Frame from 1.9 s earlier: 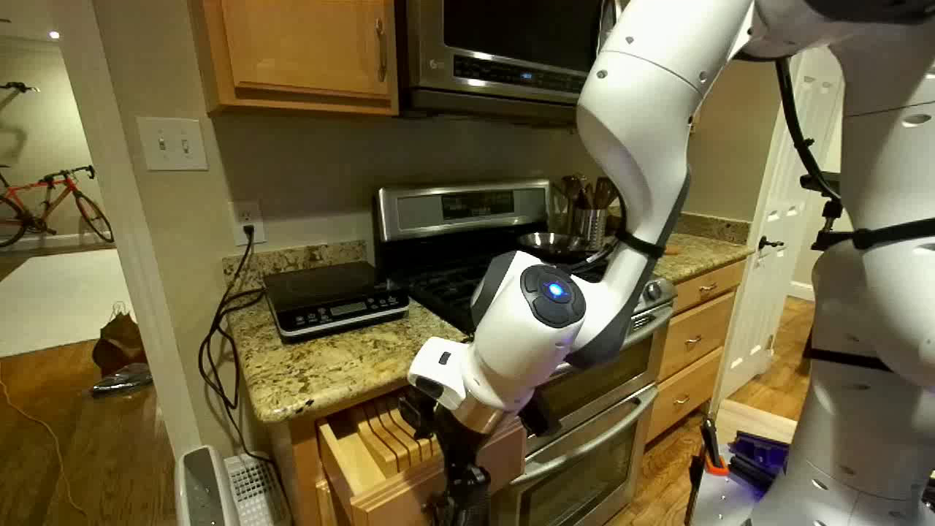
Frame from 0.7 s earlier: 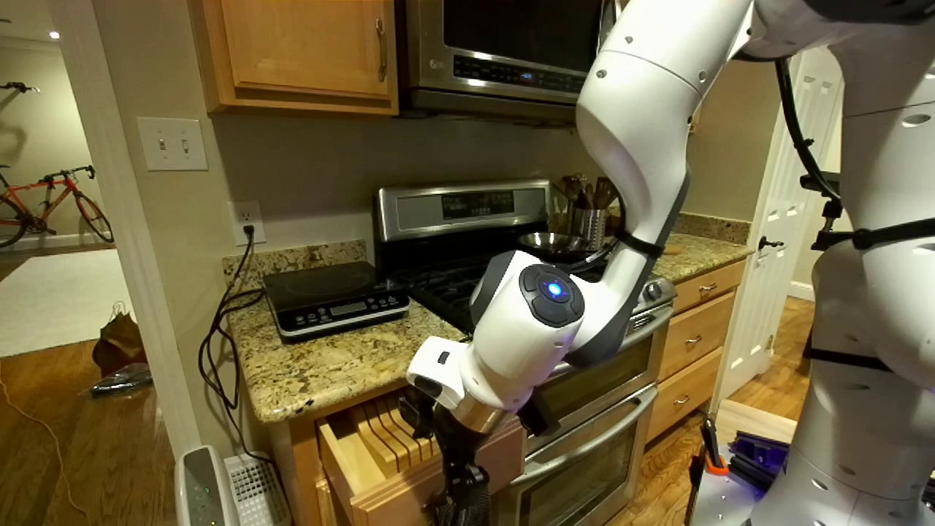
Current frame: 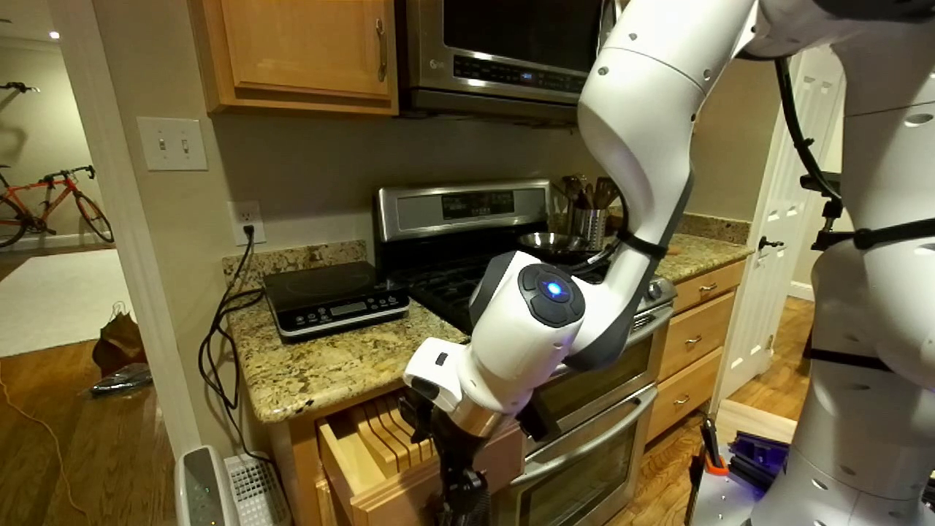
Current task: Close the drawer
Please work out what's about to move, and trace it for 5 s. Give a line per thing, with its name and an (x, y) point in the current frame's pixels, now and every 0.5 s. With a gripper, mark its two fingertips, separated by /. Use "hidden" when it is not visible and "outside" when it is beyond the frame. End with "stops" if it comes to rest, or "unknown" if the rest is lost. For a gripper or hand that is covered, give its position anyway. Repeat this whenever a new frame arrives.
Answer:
wooden drawer: (418, 456) (418, 456) (418, 456) (418, 456) (418, 456) (418, 456) (418, 456) (414, 453) (405, 446) (396, 440) (389, 435)
gray dish towel: (454, 514) (454, 514) (454, 514) (454, 514) (454, 514) (454, 514) (454, 514) (449, 511) (440, 505) (428, 498) (416, 491)
gripper: (416, 443)/(438, 504) (432, 450)/(447, 516) (457, 466)/outside (481, 475)/outside (488, 481)/(487, 511) (482, 471)/(481, 473) (482, 490)/(481, 495) (463, 478)/(461, 482) (440, 456)/(439, 461) (413, 439)/(412, 442) (397, 426)/(395, 430)

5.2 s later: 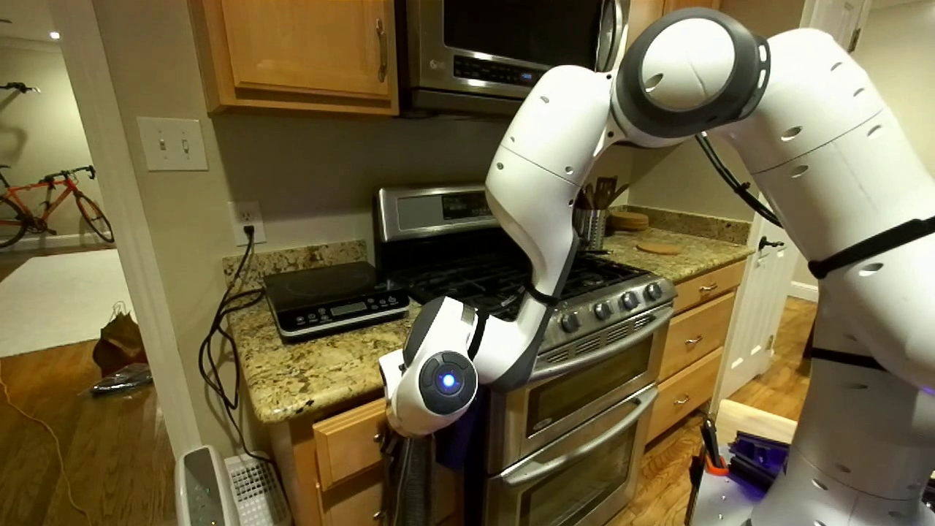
gripper: (394, 421)/(393, 425) (394, 422)/(392, 426) (394, 423)/(389, 436) (389, 448)/(378, 494) (411, 493)/outside (413, 476)/outside (409, 453)/(386, 487) (400, 431)/(392, 438) (413, 409)/(409, 411) (407, 417)/(403, 419) (406, 418)/(402, 420)

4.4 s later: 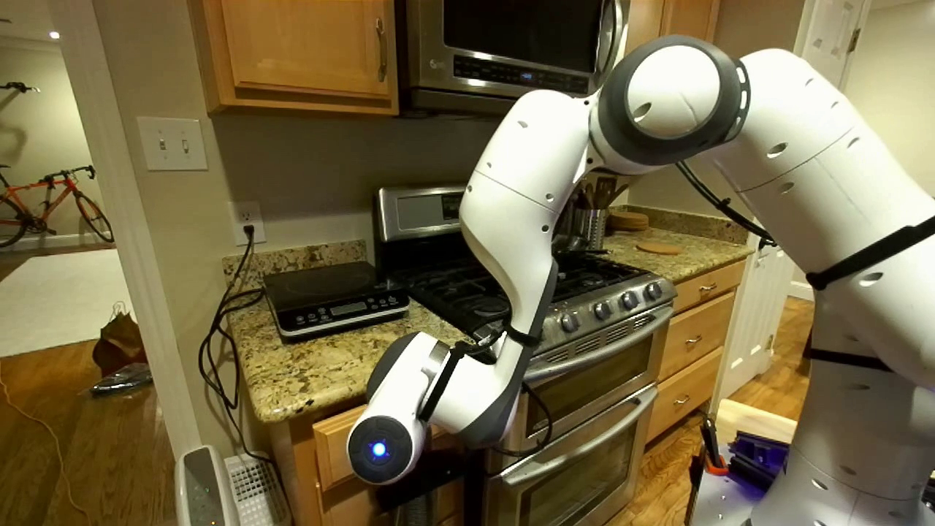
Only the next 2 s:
gripper: (408, 415)/(404, 417) (406, 418)/(402, 420) (404, 415)/(400, 417) (384, 425)/(368, 434) (347, 470)/(301, 510)

